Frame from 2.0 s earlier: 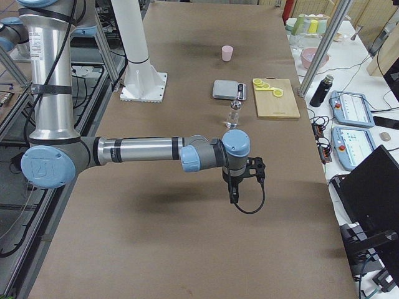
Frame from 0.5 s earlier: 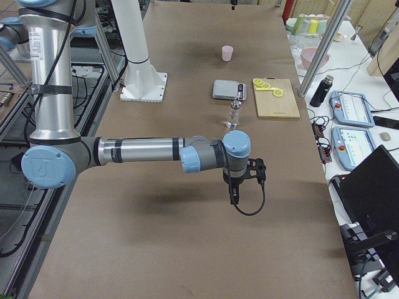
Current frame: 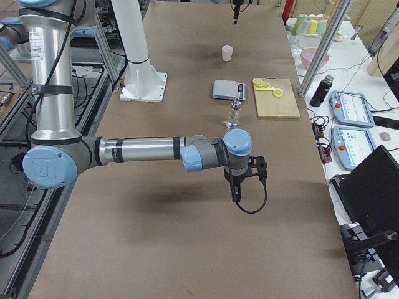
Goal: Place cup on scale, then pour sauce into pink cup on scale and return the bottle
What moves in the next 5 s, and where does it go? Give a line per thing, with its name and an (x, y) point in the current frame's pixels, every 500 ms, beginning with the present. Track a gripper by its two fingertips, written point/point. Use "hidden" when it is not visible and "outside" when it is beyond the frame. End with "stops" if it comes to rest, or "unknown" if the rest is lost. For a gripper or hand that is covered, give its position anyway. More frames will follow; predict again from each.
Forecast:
robot's left gripper: (233, 26)/(232, 31) (232, 33)/(231, 38) (230, 38)/(230, 43) (231, 42)/(231, 48) (230, 45)/(229, 51) (228, 48)/(227, 54) (228, 49)/(227, 54) (226, 52)/(225, 56) (225, 55)/(225, 55) (227, 54)/(227, 55) (229, 55)/(229, 56)
robot's right gripper: (233, 179)/(235, 199) (239, 177)/(243, 197) (242, 176)/(245, 196) (238, 176)/(242, 196) (238, 176)/(242, 195) (238, 176)/(241, 195) stops

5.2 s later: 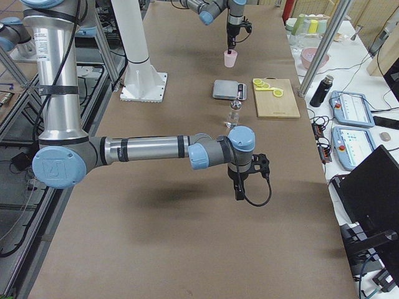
pink cup: (230, 59) (228, 66) (225, 73) (224, 80) (226, 83) stops
robot's left gripper: (227, 59)/(227, 59) (220, 71)/(220, 71) (218, 77)/(218, 78) (220, 79)/(221, 79) (223, 83)/(223, 83) (223, 82)/(223, 82) (225, 77)/(226, 80) (228, 61)/(231, 68) (234, 40)/(234, 46) (237, 32)/(236, 38) (237, 31)/(236, 37)
robot's right gripper: (235, 178)/(238, 198) (234, 180)/(237, 199) (233, 178)/(236, 197) (233, 176)/(236, 195) (233, 175)/(237, 194) (233, 175)/(237, 194) (233, 173)/(237, 191) (232, 171)/(237, 189) (228, 155)/(235, 172) (226, 132)/(233, 148) (224, 122)/(233, 136)

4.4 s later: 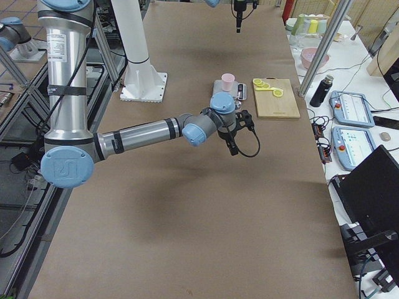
robot's right gripper: (226, 139)/(233, 154) (225, 124)/(233, 139) (224, 118)/(234, 130) (220, 115)/(230, 125) (213, 113)/(223, 123) (214, 111)/(223, 121) (216, 109)/(225, 119) (218, 110)/(226, 120) (221, 112)/(229, 122) stops

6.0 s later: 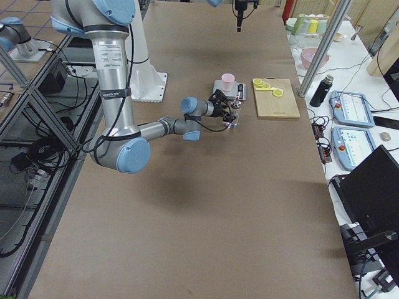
clear glass sauce bottle: (234, 115) (234, 115) (234, 115) (234, 115) (234, 115) (234, 115) (234, 115) (235, 115) (235, 114) (236, 109) (237, 104)
robot's right gripper: (227, 108)/(235, 118) (229, 110)/(237, 120) (231, 112)/(238, 122) (231, 112)/(239, 121) (232, 112)/(239, 121) (233, 112)/(240, 122) (233, 114)/(240, 122) (234, 114)/(240, 122) (235, 113)/(240, 121) (236, 108)/(242, 115) (238, 107)/(244, 113)

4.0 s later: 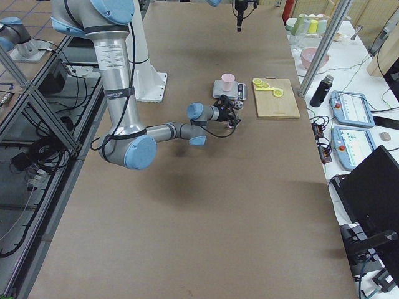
clear glass sauce bottle: (235, 114) (236, 109) (237, 105) (238, 101) (236, 97) (234, 94) (233, 91) (231, 88) stops
robot's left gripper: (237, 31)/(236, 37) (237, 31)/(236, 37) (237, 31)/(236, 37) (237, 31)/(236, 37) (237, 30)/(235, 36) (237, 24)/(234, 30) (234, 21)/(231, 27) (233, 20)/(228, 25) (233, 19)/(228, 24) (234, 17)/(228, 21) (233, 16)/(228, 21)
robot's right gripper: (234, 113)/(240, 121) (236, 108)/(241, 115) (237, 108)/(244, 114) (237, 105)/(244, 108) (235, 105)/(243, 106) (233, 103)/(240, 101) (231, 100)/(239, 96) (229, 94)/(237, 90) stops

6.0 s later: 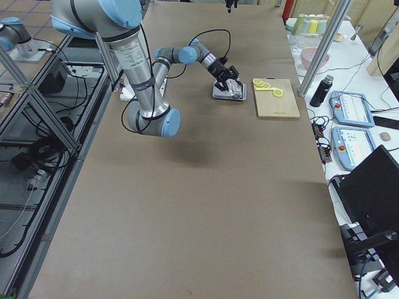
clear glass sauce bottle: (233, 85) (232, 85) (231, 85) (231, 85) (230, 84) (229, 84) (229, 86) (232, 93) (233, 101) (233, 109) (233, 115)
robot's right gripper: (234, 94)/(241, 87) (234, 91)/(241, 83) (234, 91)/(241, 83) (231, 91)/(239, 84) (229, 90)/(237, 85) (229, 90)/(236, 88) (226, 92)/(233, 93) (231, 97)/(237, 102) (233, 102)/(238, 109) (232, 113)/(236, 121) (232, 116)/(236, 124)

